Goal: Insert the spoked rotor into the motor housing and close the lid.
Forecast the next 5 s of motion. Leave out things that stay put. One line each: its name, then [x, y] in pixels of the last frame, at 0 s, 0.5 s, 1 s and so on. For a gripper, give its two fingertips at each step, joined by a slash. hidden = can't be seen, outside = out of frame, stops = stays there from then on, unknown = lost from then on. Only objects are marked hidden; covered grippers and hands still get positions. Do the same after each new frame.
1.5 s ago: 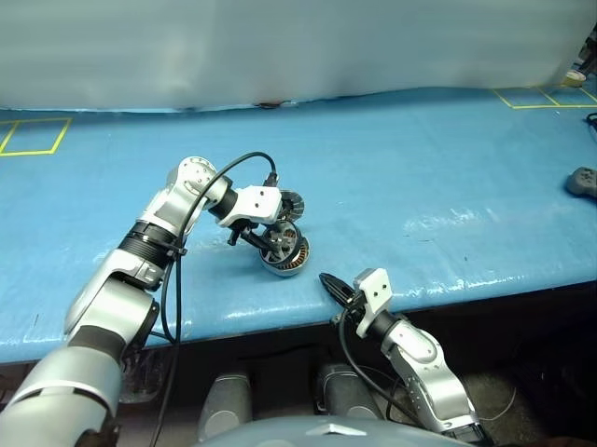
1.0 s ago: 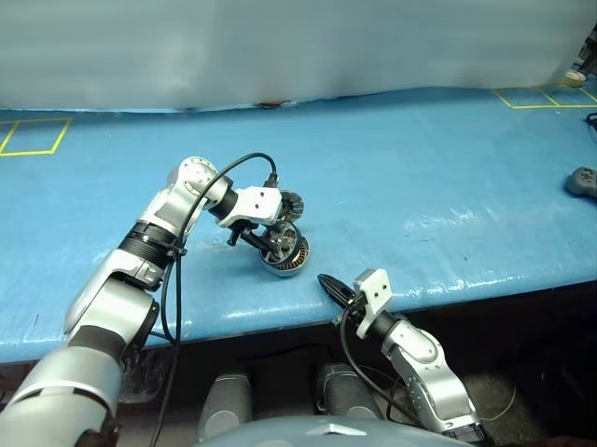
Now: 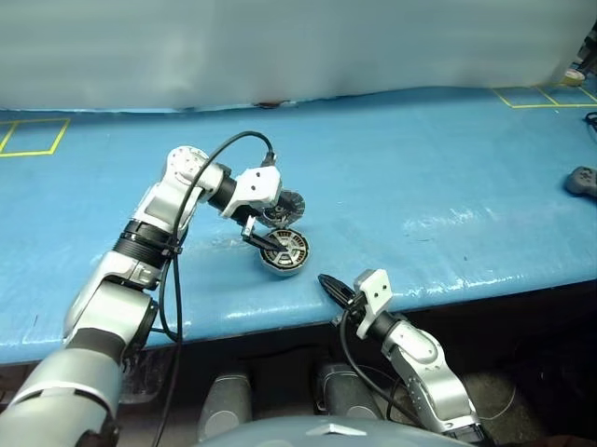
spoked rotor: [285, 248] [285, 248] [285, 248] [285, 248] [285, 248] [284, 250] [277, 251] [271, 253] stops
silver motor housing with hinged lid: [284, 235] [284, 235] [284, 235] [284, 235] [284, 235] [282, 237] [275, 239] [268, 241] stops
left gripper: [286, 250]/[297, 216] [279, 259]/[285, 236] [272, 268]/[274, 255] [268, 276]/[266, 272] [268, 269]/[265, 266] [264, 275]/[261, 272] [264, 276]/[261, 273] [264, 276]/[261, 274] [264, 278]/[261, 275] stops
right gripper: [318, 277]/[322, 274] [319, 268]/[322, 265] [319, 259]/[322, 256] [317, 245]/[320, 242] [279, 230]/[282, 227] [278, 238]/[281, 236] [268, 242]/[271, 239] [258, 245]/[261, 242] [255, 247]/[258, 244] [255, 246]/[258, 243] [261, 244]/[264, 242]

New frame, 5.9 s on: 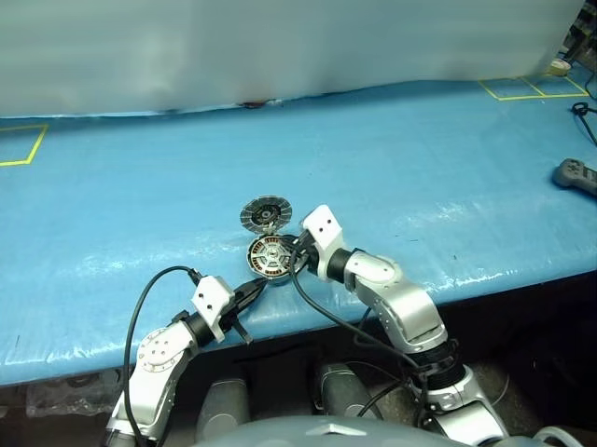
silver motor housing with hinged lid: [270, 240] [270, 240] [271, 239] [271, 238] [271, 238] [272, 238] [272, 239] [279, 238] [284, 244] stops
left gripper: [268, 280]/[265, 277] [261, 277]/[258, 274] [255, 273]/[252, 270] [257, 273]/[255, 270] [257, 279]/[254, 276] [258, 282]/[255, 279] [258, 283]/[255, 280] [257, 284]/[254, 281] stops
right gripper: [279, 238]/[282, 236] [290, 240]/[292, 237] [292, 262]/[293, 259] [296, 287]/[295, 252] [293, 281]/[286, 259] [296, 278]/[287, 255] [297, 277]/[285, 248] [298, 275]/[284, 243] [291, 281]/[286, 242] [285, 283]/[284, 241] [278, 276]/[278, 237]

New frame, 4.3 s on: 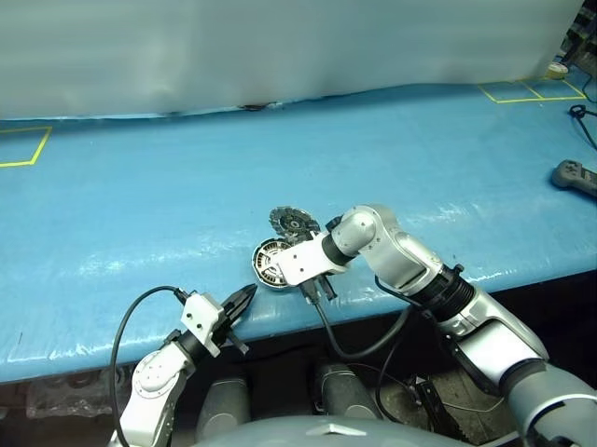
silver motor housing with hinged lid: [284, 249] [282, 245] [280, 242] [282, 242] [279, 243] [279, 244] [279, 245] [276, 250] [274, 256] stops
left gripper: [257, 287]/[255, 284] [259, 287]/[256, 285] [258, 284]/[255, 281] [247, 265]/[244, 263] [266, 279]/[263, 277] [266, 285]/[263, 283] stops
right gripper: [287, 286]/[286, 243] [281, 279]/[281, 238] [279, 266]/[282, 228] [300, 224]/[309, 195] [334, 172]/[339, 167] [310, 186]/[313, 182] [287, 202]/[289, 198] [275, 214]/[277, 210] [264, 227]/[265, 223] [263, 236]/[264, 232] [267, 241]/[269, 237]

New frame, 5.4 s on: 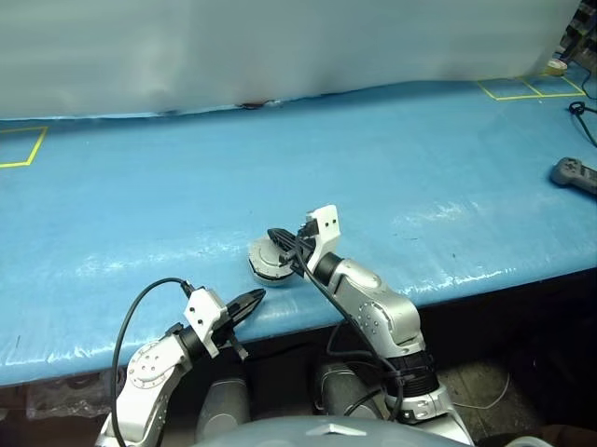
left gripper: [266, 291]/[263, 289] [264, 292]/[261, 289] [263, 287]/[260, 284] [262, 279]/[259, 277] [262, 280]/[259, 277] [262, 281]/[259, 279] [261, 284]/[258, 281] [259, 285]/[257, 282] [257, 284]/[255, 281] [231, 257]/[228, 254] [243, 227]/[241, 225]
right gripper: [267, 233]/[270, 229] [265, 239]/[267, 236] [263, 243]/[273, 237] [259, 248]/[282, 236] [250, 250]/[285, 231] [256, 252]/[289, 237] stops

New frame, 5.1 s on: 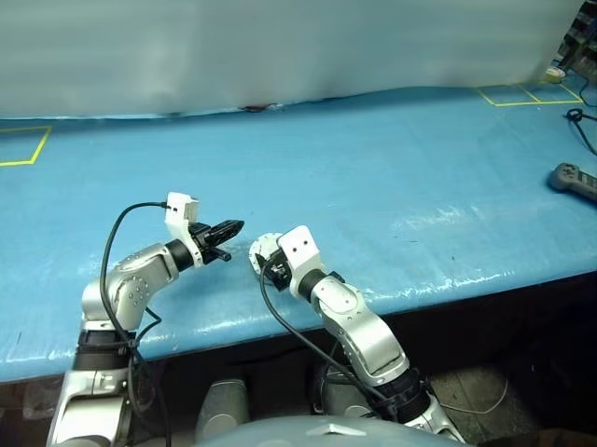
left gripper: [244, 223]/[243, 221] [250, 226]/[249, 223] [260, 227]/[259, 224] [273, 218]/[273, 215] [266, 221]/[265, 218] [263, 232]/[262, 229] [270, 237]/[269, 234] [278, 242]/[277, 239] [284, 249]/[283, 246] [287, 249]/[286, 246] [289, 250]/[288, 247]
right gripper: [256, 254]/[285, 237] [257, 254]/[286, 237] [258, 253]/[288, 237] [259, 253]/[289, 237] [259, 253]/[289, 237] [259, 253]/[289, 237] [259, 253]/[289, 237] [259, 253]/[289, 237] [261, 254]/[291, 238] [263, 257]/[295, 240] [266, 260]/[298, 242]

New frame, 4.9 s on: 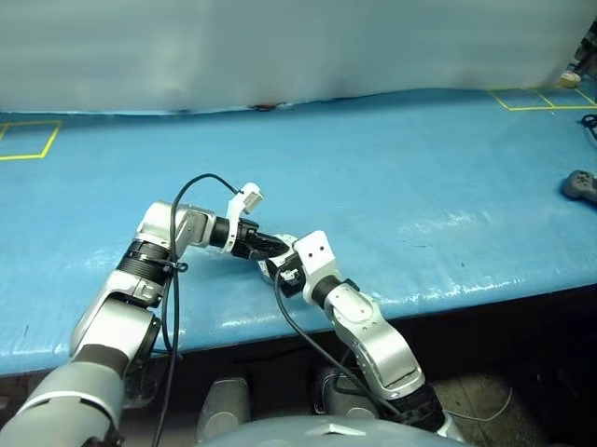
left gripper: [289, 250]/[288, 247] [288, 250]/[287, 247] [286, 250]/[285, 247] [285, 251]/[285, 249] [285, 251]/[284, 249] [282, 251]/[281, 249] [279, 251]/[278, 249] stops
right gripper: [266, 260]/[298, 242] [273, 262]/[306, 245] [283, 264]/[315, 248] [307, 244]/[337, 245] [304, 248]/[312, 260] [290, 250]/[298, 267] [284, 249]/[291, 273] [278, 251]/[285, 277] [277, 254]/[284, 277] [278, 257]/[284, 276] [278, 261]/[284, 275]

